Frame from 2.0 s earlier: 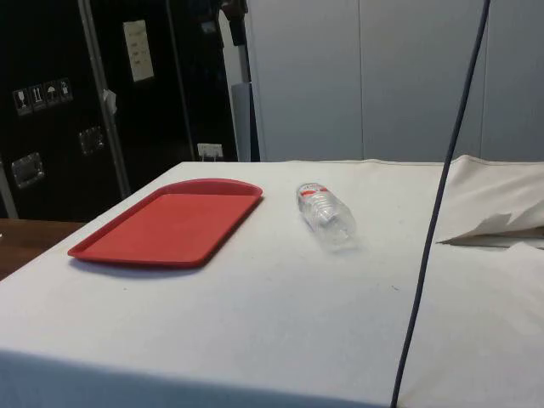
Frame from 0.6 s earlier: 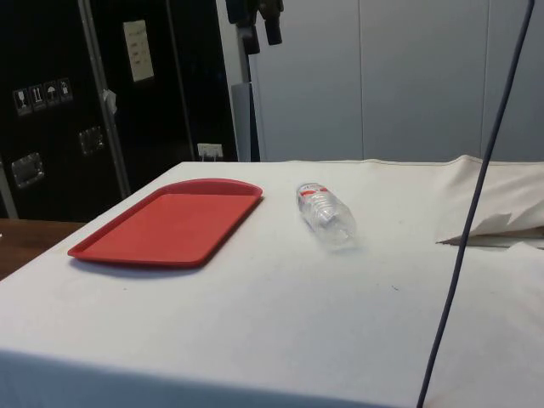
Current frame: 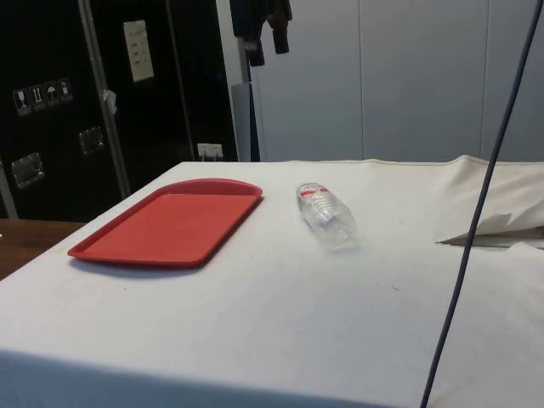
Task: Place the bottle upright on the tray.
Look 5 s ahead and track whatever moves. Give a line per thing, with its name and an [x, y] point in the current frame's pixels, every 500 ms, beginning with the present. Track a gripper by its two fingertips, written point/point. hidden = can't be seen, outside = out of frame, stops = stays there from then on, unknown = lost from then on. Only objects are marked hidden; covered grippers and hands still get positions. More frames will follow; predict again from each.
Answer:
black two-finger gripper: [258, 65]/[282, 53] [257, 73]/[286, 59] [259, 80]/[290, 66] [262, 86]/[295, 72] [265, 92]/[301, 77] [270, 99]/[307, 83] [273, 106]/[311, 90] [276, 109]/[315, 93] [278, 114]/[318, 99] [279, 120]/[321, 107] [281, 128]/[325, 116]

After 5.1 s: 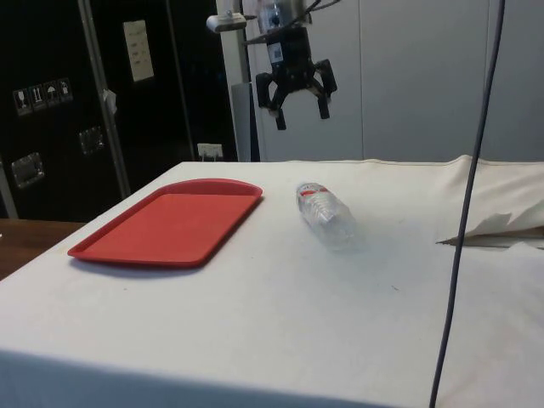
black two-finger gripper: [281, 129]/[326, 117] [284, 138]/[328, 127] [284, 147]/[329, 135] [287, 156]/[333, 145] [290, 166]/[335, 155] [291, 176]/[335, 165] [292, 186]/[337, 177] [294, 195]/[339, 187] [295, 204]/[341, 195] [296, 211]/[343, 201] [297, 212]/[343, 201]

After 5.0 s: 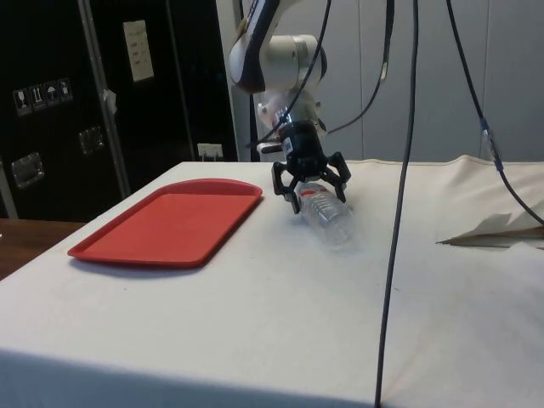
clear plastic bottle: [325, 212] [325, 212] [330, 205] [329, 196] [326, 187] [323, 177] [319, 170] [312, 163] [307, 146] [301, 126] [294, 112]
black two-finger gripper: [297, 212]/[343, 201] [297, 215]/[344, 204] [308, 213]/[336, 204] [309, 205]/[332, 197] [307, 195]/[330, 187] [305, 185]/[326, 178] [300, 177]/[321, 170] [294, 168]/[315, 160] [288, 150]/[309, 142] [282, 127]/[303, 120] [275, 111]/[297, 105]

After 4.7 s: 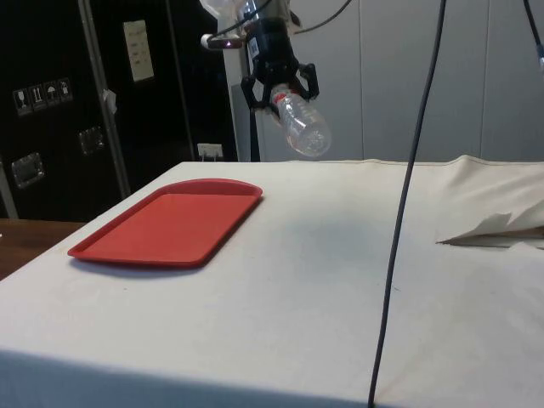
clear plastic bottle: [298, 119] [292, 108] [284, 98] [274, 91] [262, 85] [248, 81] [235, 78] [222, 77] [209, 79] [196, 81] [191, 85]
black two-finger gripper: [279, 118]/[301, 111] [272, 107]/[295, 100] [265, 96]/[288, 89] [257, 88]/[279, 81] [245, 80]/[268, 73] [232, 73]/[255, 67] [218, 68]/[242, 62] [205, 65]/[230, 60] [192, 66]/[216, 62] [179, 68]/[204, 65] [175, 72]/[200, 69]

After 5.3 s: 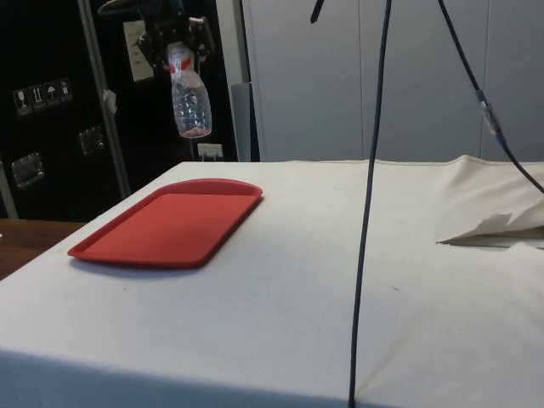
clear plastic bottle: [188, 87] [189, 89] [191, 91] [191, 91] [188, 99] [185, 110] [182, 120] [183, 128] [184, 136] [185, 143] [185, 151]
black two-finger gripper: [172, 74]/[197, 72] [173, 77]/[198, 76] [173, 79]/[199, 80] [173, 81]/[198, 83] [170, 89]/[195, 92] [167, 99]/[192, 102] [165, 109]/[189, 113] [165, 117]/[190, 121] [166, 124]/[191, 128] [167, 132]/[192, 136] [167, 140]/[192, 145]

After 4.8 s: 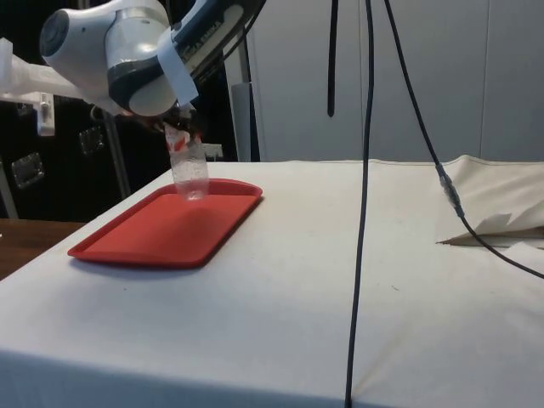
clear plastic bottle: [185, 148] [185, 156] [184, 162] stops
black two-finger gripper: [167, 137]/[192, 142] [167, 145]/[193, 150] [166, 151]/[191, 157] [165, 154]/[191, 159] [166, 155]/[192, 160] [165, 155]/[194, 159] [154, 149]/[207, 156] [153, 149]/[207, 156] [150, 148]/[204, 156] [144, 147]/[197, 153] [134, 143]/[187, 149]

